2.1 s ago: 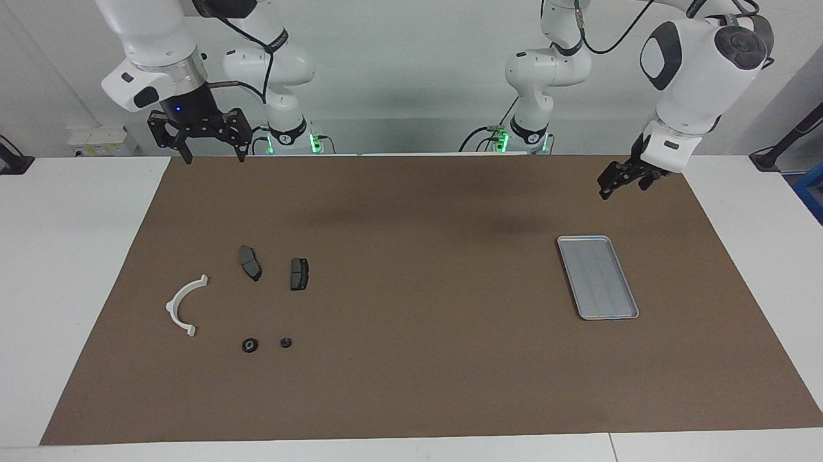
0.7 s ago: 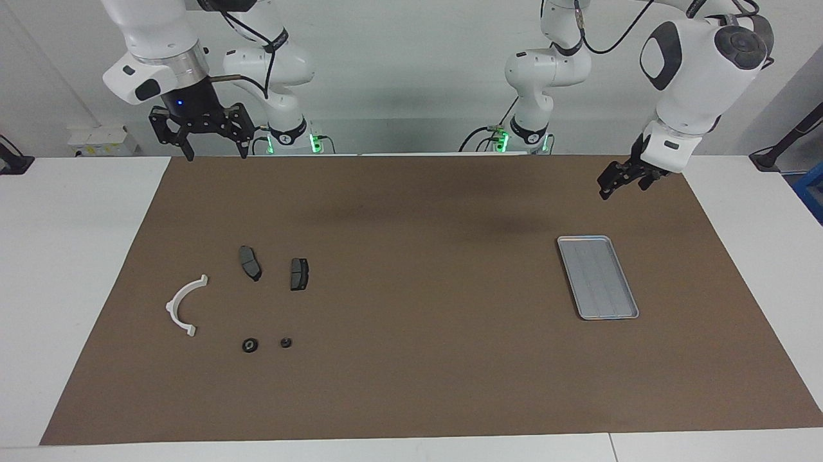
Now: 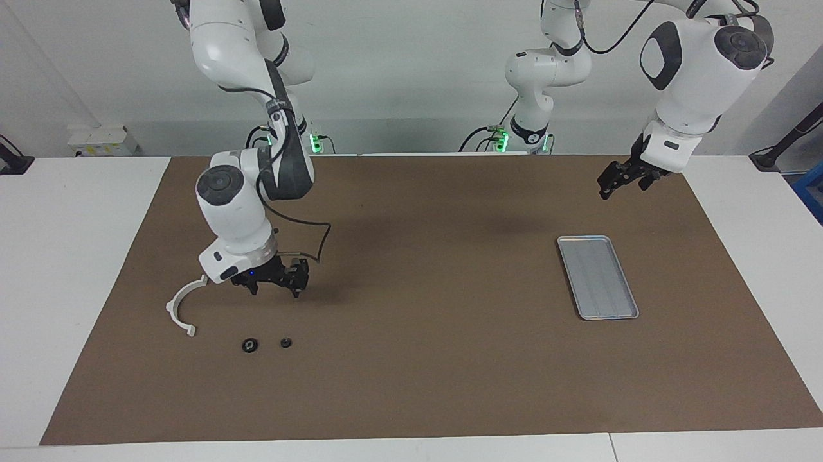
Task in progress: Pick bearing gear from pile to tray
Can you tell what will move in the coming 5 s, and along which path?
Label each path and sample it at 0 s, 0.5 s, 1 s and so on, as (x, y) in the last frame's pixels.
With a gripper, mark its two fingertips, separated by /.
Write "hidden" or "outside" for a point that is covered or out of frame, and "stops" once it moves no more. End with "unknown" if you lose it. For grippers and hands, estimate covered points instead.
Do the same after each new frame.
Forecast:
small black bearing gear: (285, 343) (285, 343) (285, 343) (285, 343) (295, 326) (321, 282) (425, 233) (464, 262) (464, 275) stops
robot's right gripper: (256, 292)/(295, 295) (264, 325)/(300, 331) (265, 334)/(300, 342) (273, 338)/(293, 343) (278, 339)/(287, 341) (303, 285)/(313, 288) (433, 220)/(441, 225) (463, 259)/(470, 263) (461, 274)/(468, 279) (443, 263)/(462, 277) (310, 256)/(352, 268)

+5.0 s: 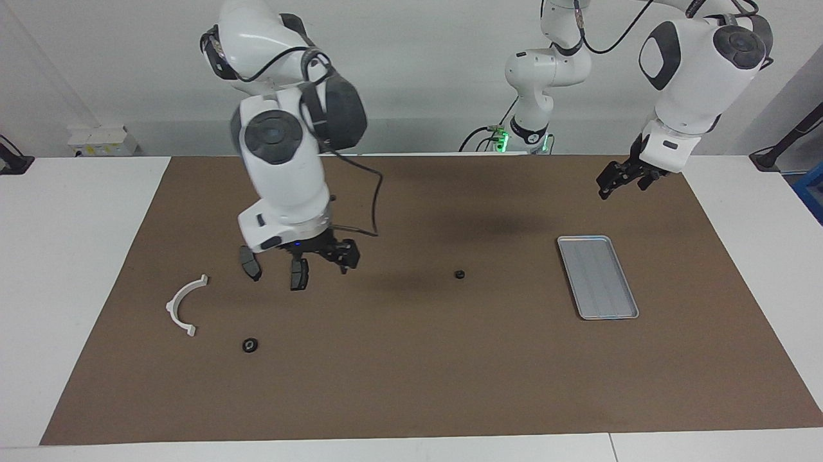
small black bearing gear: (459, 275) (459, 275) (459, 275) (459, 275) (459, 275) (460, 274) (519, 256) (593, 248) (591, 248) stops
larger black bearing gear: (249, 345) (249, 345) (249, 345) (249, 345) (249, 345) (246, 352) (252, 349) (253, 350) (255, 347) (259, 327) (295, 305)
robot's left gripper: (605, 196)/(641, 187) (516, 219)/(548, 206) (437, 274)/(467, 259) (444, 285)/(470, 271) (449, 283)/(469, 272) (459, 276)/(466, 272) (539, 254)/(548, 252) (592, 249)/(601, 249) (590, 250)/(598, 250) (583, 250)/(591, 250) (577, 252)/(605, 248)
robot's right gripper: (299, 259)/(341, 270) (216, 317)/(259, 320) (222, 338)/(261, 342) (232, 349)/(269, 355) (231, 351)/(261, 357) (239, 355)/(247, 357) (236, 351)/(262, 357) (239, 351)/(259, 355) (242, 349)/(256, 352) (240, 327)/(255, 331) (287, 297)/(302, 302)

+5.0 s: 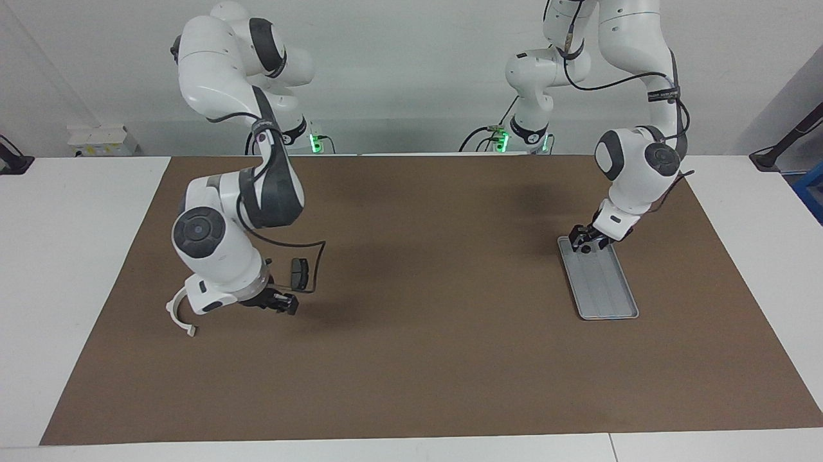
larger black bearing gear: (285, 308) (403, 277) (464, 276) (471, 289) (470, 291) (462, 285) (462, 285) hidden hidden hidden (461, 285)
robot's left gripper: (576, 251)/(604, 248) (578, 255)/(608, 250) (576, 255)/(607, 250) (573, 255)/(604, 250) (571, 256)/(601, 249) (559, 259)/(589, 251) (507, 267)/(536, 256) (450, 303)/(479, 286) (458, 307)/(485, 290) (457, 298)/(482, 283) (454, 295)/(477, 281)
robot's right gripper: (281, 299)/(296, 304) (388, 265)/(401, 273) (446, 270)/(457, 278) (454, 286)/(465, 293) (454, 290)/(465, 297) (430, 283)/(458, 302) (364, 280)/(399, 297) (272, 292)/(315, 296) (230, 299)/(273, 302) (222, 300)/(266, 303) (211, 298)/(257, 298)

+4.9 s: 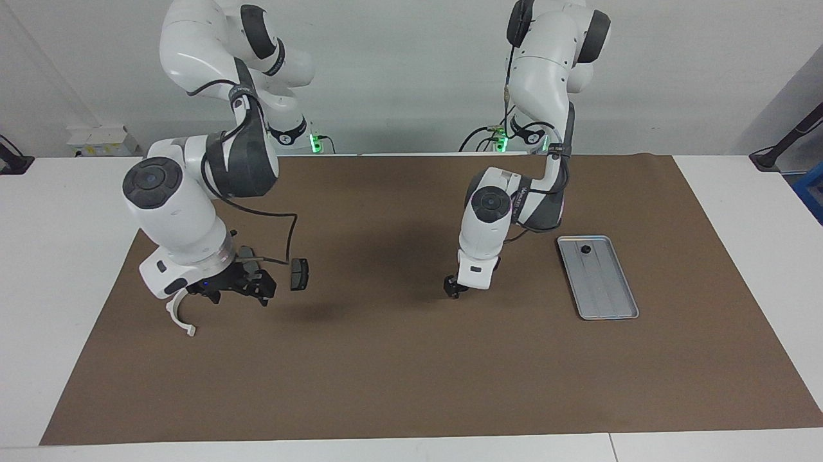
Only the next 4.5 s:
larger black bearing gear: (462, 285) (460, 286) (510, 283) (592, 277) (596, 280) stops
robot's left gripper: (456, 296)/(479, 282) (454, 293)/(469, 283) (490, 289)/(500, 282) (595, 278)/(606, 275) (592, 281)/(604, 279) (592, 284)/(603, 282) (591, 284)/(604, 282) (610, 247)/(644, 242) (622, 192)/(659, 188) (621, 190)/(659, 185)
robot's right gripper: (217, 299)/(262, 301) (182, 271)/(232, 269) (176, 177)/(228, 176) (184, 162)/(233, 160) (187, 172)/(235, 171) stops

